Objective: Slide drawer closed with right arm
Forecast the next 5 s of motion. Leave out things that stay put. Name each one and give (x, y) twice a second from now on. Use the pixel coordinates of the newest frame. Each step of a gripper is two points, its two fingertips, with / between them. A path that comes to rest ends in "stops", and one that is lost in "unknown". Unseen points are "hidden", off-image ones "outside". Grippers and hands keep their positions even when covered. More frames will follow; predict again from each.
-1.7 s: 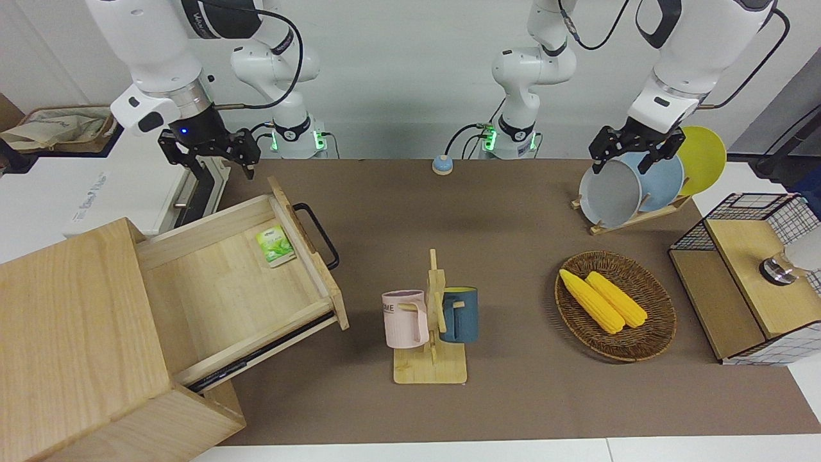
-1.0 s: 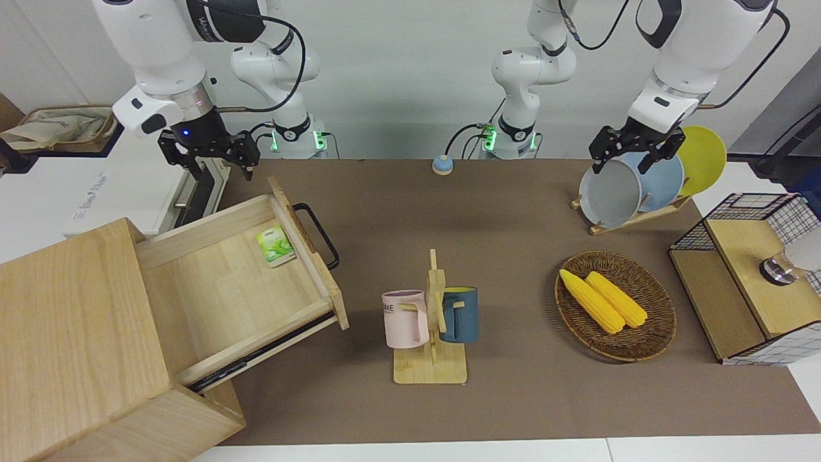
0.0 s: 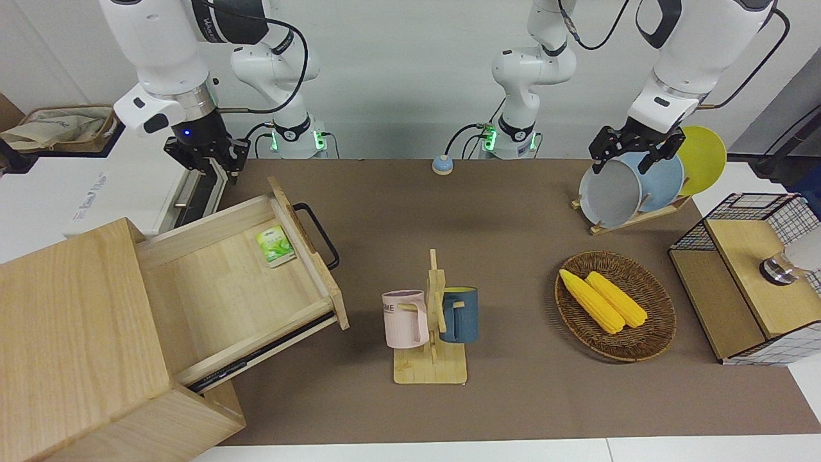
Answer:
robot's right gripper: (216, 181)/(234, 181) (228, 181)/(228, 181) (223, 172)/(224, 172) (267, 165)/(268, 165) (328, 159)/(328, 159) (356, 170)/(356, 170) (370, 189)/(370, 189) (374, 206)/(374, 206) (366, 218)/(366, 218) (350, 234)/(350, 234) (335, 243)/(335, 244)

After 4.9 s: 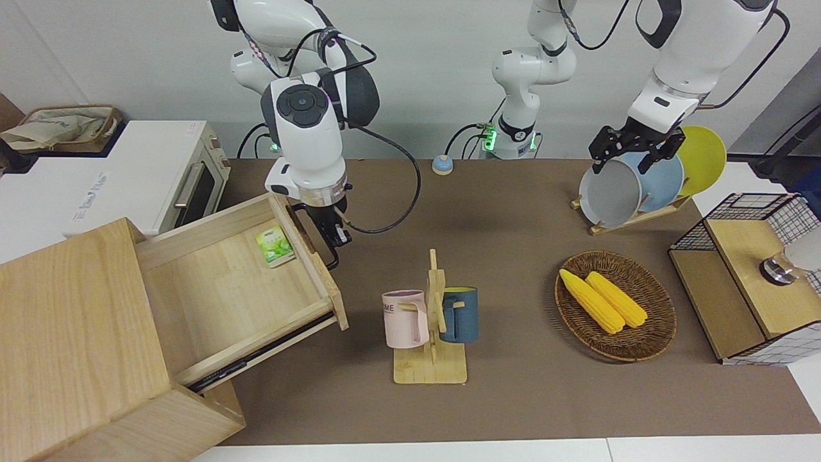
wooden drawer with black handle: (237, 285) (216, 295) (195, 305) (174, 315) (154, 326) (135, 336) (119, 343) (111, 348) stops
small green box: (275, 245) (251, 255) (228, 265) (205, 275) (183, 285) (162, 296) hidden hidden hidden hidden hidden
robot's right gripper: (335, 243)/(335, 243) (323, 256)/(323, 256) (301, 270)/(301, 270) (274, 279)/(275, 280) (256, 285)/(256, 285) (235, 289)/(235, 289) (222, 297)/(222, 297) (213, 302)/(213, 303) (214, 303)/(214, 304) (219, 303)/(219, 303) (257, 254)/(257, 254)

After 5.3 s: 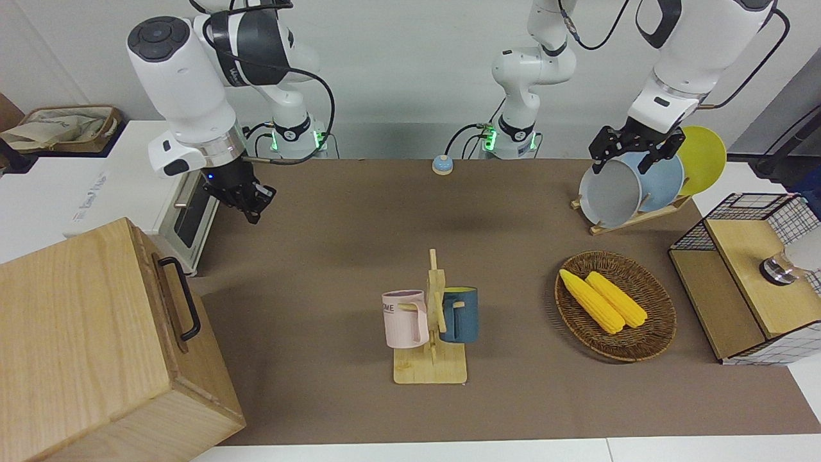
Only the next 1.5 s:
robot's right gripper: (255, 219)/(255, 219) (237, 199)/(237, 199) (239, 198)/(241, 198) (220, 197)/(256, 196)

